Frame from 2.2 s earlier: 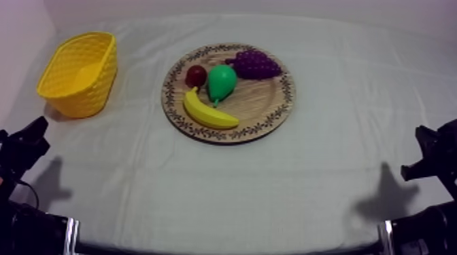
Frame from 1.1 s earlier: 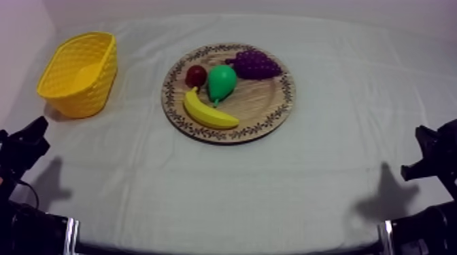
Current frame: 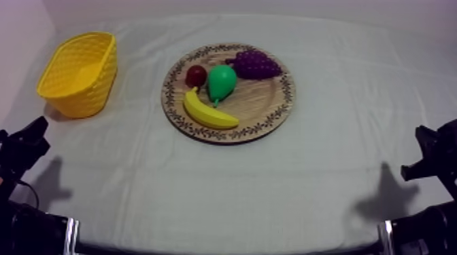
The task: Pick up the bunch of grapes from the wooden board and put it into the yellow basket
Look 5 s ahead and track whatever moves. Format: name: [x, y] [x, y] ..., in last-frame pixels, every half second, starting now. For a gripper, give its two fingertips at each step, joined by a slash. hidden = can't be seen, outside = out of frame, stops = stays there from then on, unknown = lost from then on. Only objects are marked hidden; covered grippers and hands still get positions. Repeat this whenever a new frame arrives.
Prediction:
robot's left gripper: [45, 128]/[45, 128] [55, 133]/[55, 133] [78, 144]/[78, 144] [85, 133]/[85, 133] [79, 69]/[79, 69] [139, 36]/[139, 36] [218, 30]/[218, 30] [252, 34]/[252, 34] [257, 36]/[259, 38] [253, 29]/[265, 50] [244, 23]/[263, 60]

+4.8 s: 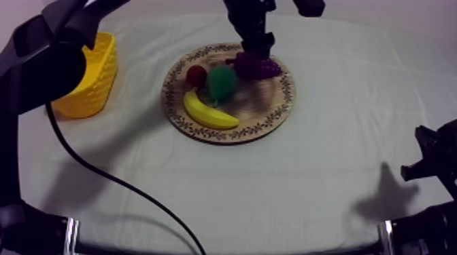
purple bunch of grapes: [255, 65] [255, 65] [255, 66] [258, 69] [261, 72] [263, 66] [270, 37] [242, 20] [189, 12] [139, 20] [89, 28]
robot's left gripper: [249, 27]/[265, 59] [248, 24]/[267, 62] [250, 43]/[268, 77] [252, 53]/[269, 85] [255, 65]/[269, 90] [256, 60]/[270, 82] [260, 32]/[277, 57] [237, 21]/[256, 44] [165, 8]/[190, 20] [83, 11]/[111, 14] [44, 24]/[71, 22]

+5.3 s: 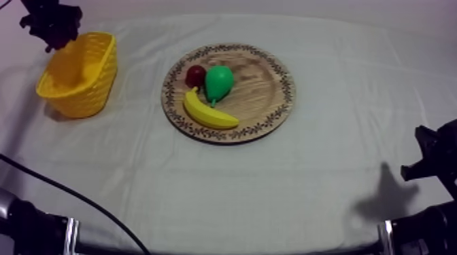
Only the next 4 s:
purple bunch of grapes: [59, 33] [68, 56] [77, 80] [81, 89] stops
robot's left gripper: [52, 38]/[79, 37] [68, 71]/[94, 69] [70, 78]/[100, 76] [62, 71]/[98, 67] [56, 38]/[77, 37] [33, 20]/[40, 19] [12, 42]/[12, 41] [20, 102]/[20, 102] [36, 130]/[37, 130]

